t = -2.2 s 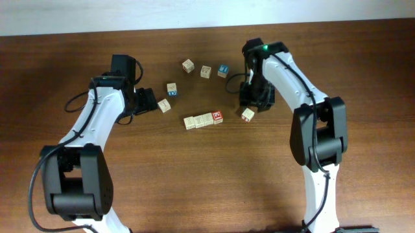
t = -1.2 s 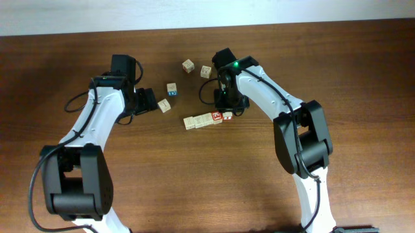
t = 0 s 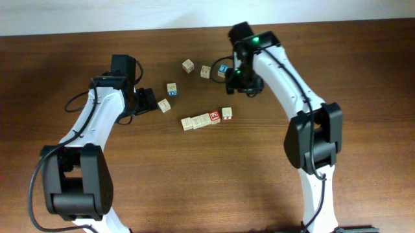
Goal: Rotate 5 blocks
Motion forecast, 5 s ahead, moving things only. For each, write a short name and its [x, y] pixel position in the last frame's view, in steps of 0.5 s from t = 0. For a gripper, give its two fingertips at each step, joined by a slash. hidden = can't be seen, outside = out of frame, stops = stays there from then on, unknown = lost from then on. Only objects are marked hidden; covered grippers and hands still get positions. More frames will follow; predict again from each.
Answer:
wooden block with red side: [227, 114] [227, 114] [227, 114] [224, 115] [220, 116] stops
robot's left gripper: [122, 115]/[151, 105] [122, 115]/[151, 105] [122, 115]/[151, 105] [122, 115]/[151, 105] [122, 115]/[151, 105] [122, 115]/[151, 105] [122, 115]/[151, 105] [122, 115]/[151, 105] [122, 115]/[151, 105] [121, 108]/[149, 99] [56, 105]/[81, 85]
robot's right gripper: [231, 93]/[247, 93] [243, 105]/[258, 106] [236, 113]/[251, 113] [226, 117]/[241, 116] [222, 108]/[237, 106] [218, 103]/[227, 102] [216, 108]/[226, 106] [215, 110]/[225, 108] [209, 73]/[225, 71] [177, 92]/[191, 87] [178, 103]/[179, 103]

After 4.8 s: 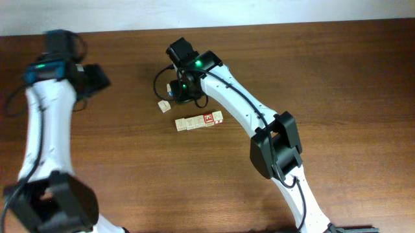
robot's left gripper: [74, 99]/[100, 83] [56, 107]/[82, 87] [56, 108]/[82, 87] [55, 109]/[83, 87] [59, 114]/[88, 92] [94, 106]/[126, 91] [98, 105]/[130, 89] [99, 105]/[131, 89] [99, 104]/[131, 89] [99, 104]/[131, 89] [115, 106]/[144, 92]
robot's right gripper: [181, 98]/[183, 98] [177, 110]/[177, 110] [178, 117]/[178, 117] [176, 117]/[179, 116] [197, 52]/[218, 50] [249, 32]/[269, 33] [282, 44]/[302, 48] [279, 67]/[301, 70] [279, 66]/[301, 70] [279, 66]/[301, 70] [272, 69]/[292, 72]

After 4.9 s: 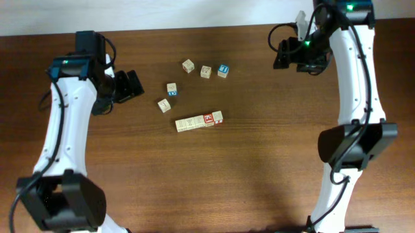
robot's left gripper: [111, 106]/[141, 92] [119, 107]/[148, 94] [120, 107]/[148, 94] [120, 107]/[148, 94] [120, 107]/[148, 94] [120, 108]/[148, 96] [120, 108]/[149, 96] [120, 108]/[149, 96] [121, 109]/[150, 98] [127, 110]/[153, 99] [127, 109]/[151, 97]
robot's right gripper: [274, 67]/[295, 70] [268, 71]/[288, 73] [268, 71]/[287, 73] [268, 71]/[287, 73] [268, 71]/[287, 73] [268, 70]/[287, 73] [261, 71]/[281, 73] [260, 72]/[280, 73] [258, 70]/[278, 71] [248, 74]/[266, 74] [240, 74]/[257, 74]

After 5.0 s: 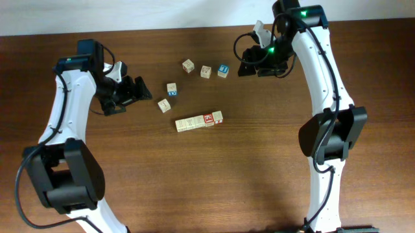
robot's left gripper: [127, 109]/[151, 97] [126, 106]/[148, 94] [134, 113]/[146, 106] [141, 115]/[141, 115] [147, 113]/[147, 113] [149, 125]/[149, 125] [162, 129]/[162, 129] [166, 126]/[166, 126] [170, 125]/[170, 125] stops
robot's right gripper: [240, 74]/[257, 74] [238, 73]/[255, 74] [233, 78]/[244, 78] [240, 89]/[243, 89] [252, 87]/[255, 87] [247, 91]/[249, 91] [239, 103]/[239, 103] [232, 109]/[232, 109] [230, 111]/[231, 111] [228, 116]/[228, 116] [226, 115]/[226, 115]

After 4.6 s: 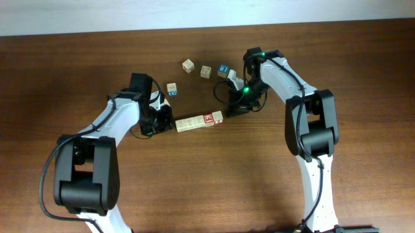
plain wooden picture block: [181, 126] [181, 125] [181, 125] [181, 124] [179, 122] [178, 121] [177, 121] [177, 121] [175, 122] stops
plain wooden picture block: [190, 124] [190, 123] [190, 123] [190, 122] [188, 120] [187, 120] [186, 119] [185, 118] [183, 119] [180, 119] [179, 118]
plain wooden picture block: [199, 122] [199, 121] [199, 121] [199, 121] [197, 120] [196, 119] [194, 116] [193, 116] [191, 116] [188, 115] [187, 115]
red-faced wooden block: [208, 120] [208, 120] [208, 120] [208, 120] [207, 119] [205, 117] [203, 114] [201, 113] [199, 113] [196, 112] [195, 112]
wooden block with red side: [218, 117] [218, 117] [217, 118] [217, 118] [216, 118] [214, 116] [212, 111] [210, 109] [209, 110] [205, 108] [204, 108]
robot's right gripper: [227, 115]/[227, 115] [225, 116]/[225, 116] [223, 117]/[223, 117] [223, 117]/[223, 117] [222, 117]/[222, 117] [220, 116]/[220, 116] [218, 111]/[218, 111] [216, 108]/[216, 108] [215, 109]/[215, 109] [210, 107]/[210, 107] [209, 107]/[210, 107]

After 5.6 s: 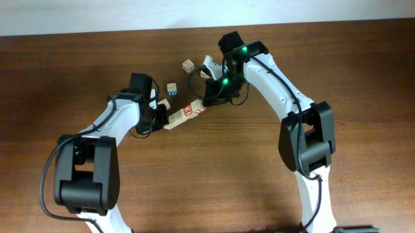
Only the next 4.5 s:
plain wooden picture block: [182, 115] [179, 116] [177, 116] [174, 117] [174, 118] [173, 118] [170, 117] stops
red-faced wooden block: [190, 111] [185, 111] [182, 112] [176, 113] [176, 114] [173, 114] [170, 114] [166, 113] stops
wooden block with red side: [198, 107] [192, 106] [187, 107] [178, 109] [177, 110] [176, 110] [174, 109] [173, 108] stops
robot's left gripper: [164, 125]/[164, 125] [164, 126]/[164, 126] [163, 126]/[163, 126] [166, 125]/[166, 125] [166, 127]/[166, 127] [166, 128]/[166, 128] [158, 130]/[158, 130] stops
robot's right gripper: [203, 105]/[203, 105] [197, 105]/[197, 105] [192, 105]/[193, 105] [181, 109]/[181, 109] [181, 109]/[181, 109] [179, 110]/[179, 110] [178, 112]/[178, 112] [180, 114]/[180, 114] [177, 115]/[177, 115] [176, 115]/[176, 115]

